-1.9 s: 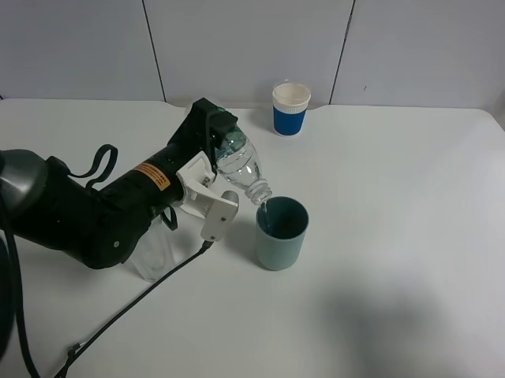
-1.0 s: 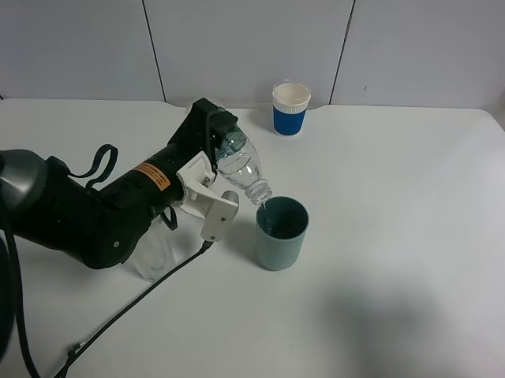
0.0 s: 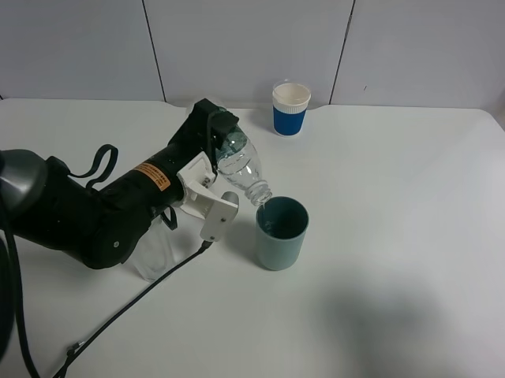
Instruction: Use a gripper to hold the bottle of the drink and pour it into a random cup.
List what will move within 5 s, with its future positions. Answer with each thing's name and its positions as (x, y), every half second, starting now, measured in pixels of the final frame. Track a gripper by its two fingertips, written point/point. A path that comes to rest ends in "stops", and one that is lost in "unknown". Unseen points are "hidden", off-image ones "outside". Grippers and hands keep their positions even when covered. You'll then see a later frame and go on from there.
clear plastic bottle with green label: (228, 148) (228, 150) (228, 150) (228, 150) (228, 150) (230, 151) (232, 153) (232, 153) (232, 152) (232, 152) (235, 140)
black robot gripper: (223, 150)/(238, 120) (222, 149)/(240, 120) (221, 149)/(241, 120) (221, 149)/(241, 121) (221, 149)/(242, 121) (222, 149)/(244, 122) (223, 149)/(246, 124) (222, 148)/(247, 125) (222, 147)/(248, 125) (222, 146)/(248, 125) (229, 140)/(242, 109)

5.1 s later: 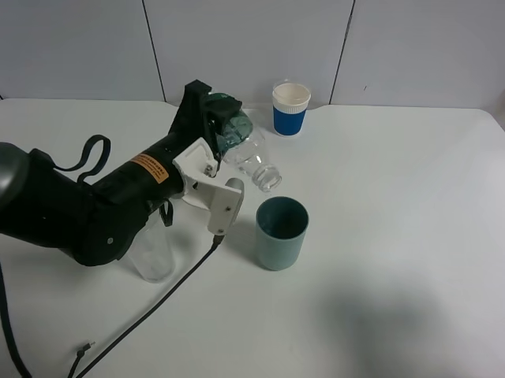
clear plastic bottle with green label: (236, 136) (224, 110) (212, 83) (202, 69) (196, 70) (190, 71) (194, 89) (202, 118) (197, 133) (199, 149) (201, 154)
black robot gripper: (232, 138)/(241, 103) (227, 125)/(222, 93) (223, 113)/(202, 83) (219, 104)/(192, 79) (218, 100)/(191, 81) (216, 96)/(190, 83) (219, 112)/(193, 98) (223, 139)/(197, 119) (218, 154)/(191, 134) (219, 170)/(193, 147) (221, 174)/(195, 150)

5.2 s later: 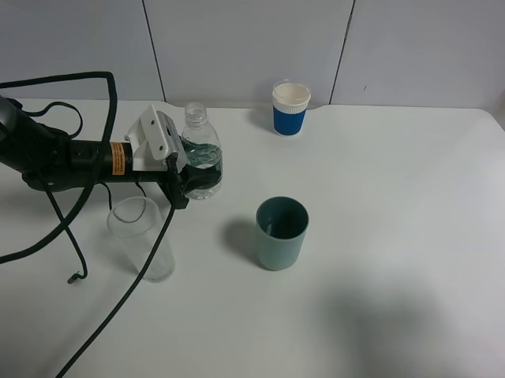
black robot gripper: (221, 174)/(195, 150) (223, 176)/(196, 151) (223, 176)/(196, 152) (223, 178)/(197, 154) (223, 183)/(198, 159) (224, 185)/(199, 161) (227, 185)/(204, 153) (226, 175)/(202, 144) (218, 168)/(191, 138) (203, 158)/(171, 127) (179, 144)/(137, 118)

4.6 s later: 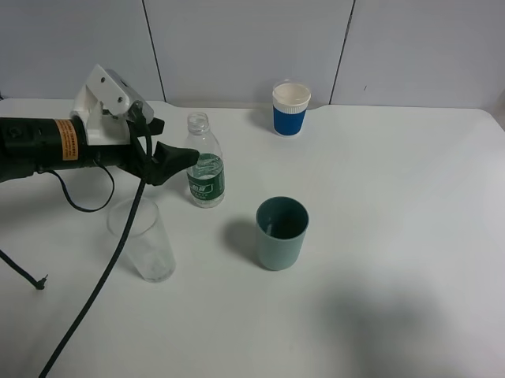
black robot gripper: (199, 154)/(164, 124) (170, 139)/(126, 115) (107, 118)/(69, 93) (62, 102)/(28, 76) outside outside outside outside outside outside outside

